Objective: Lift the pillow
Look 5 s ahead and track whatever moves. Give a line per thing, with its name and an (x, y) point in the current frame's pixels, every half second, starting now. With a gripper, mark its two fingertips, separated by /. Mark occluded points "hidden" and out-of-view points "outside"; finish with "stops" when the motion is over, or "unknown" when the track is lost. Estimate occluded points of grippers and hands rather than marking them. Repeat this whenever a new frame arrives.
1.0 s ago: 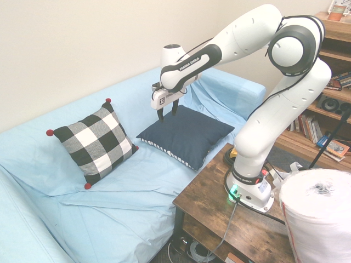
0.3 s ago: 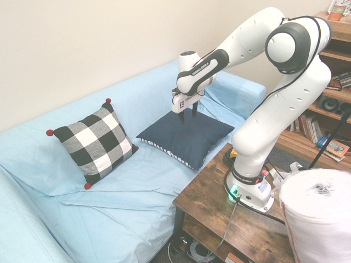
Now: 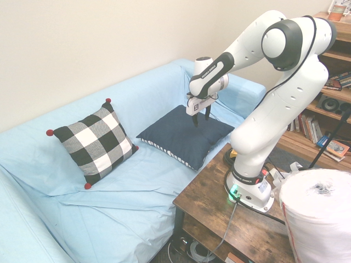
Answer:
navy striped pillow: (185, 135) (185, 135) (185, 135) (185, 135) (184, 134) (183, 131) (178, 122) (168, 111) (160, 105) (155, 103) (152, 101)
robot gripper: (196, 127)/(207, 120) (207, 139)/(216, 132) (214, 146)/(224, 140) (212, 144)/(220, 139) (209, 142)/(216, 137) (205, 136)/(210, 132) (194, 115)/(199, 112) (177, 98)/(183, 96) (162, 88)/(169, 86) (147, 82)/(157, 79) (138, 76)/(149, 73)

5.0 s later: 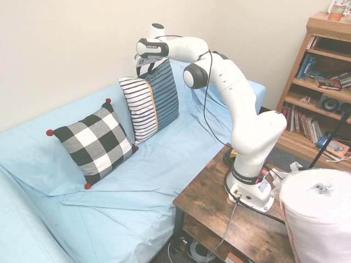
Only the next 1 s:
robot gripper: (138, 76)/(149, 73) (149, 70)/(160, 67) (157, 83)/(168, 79)

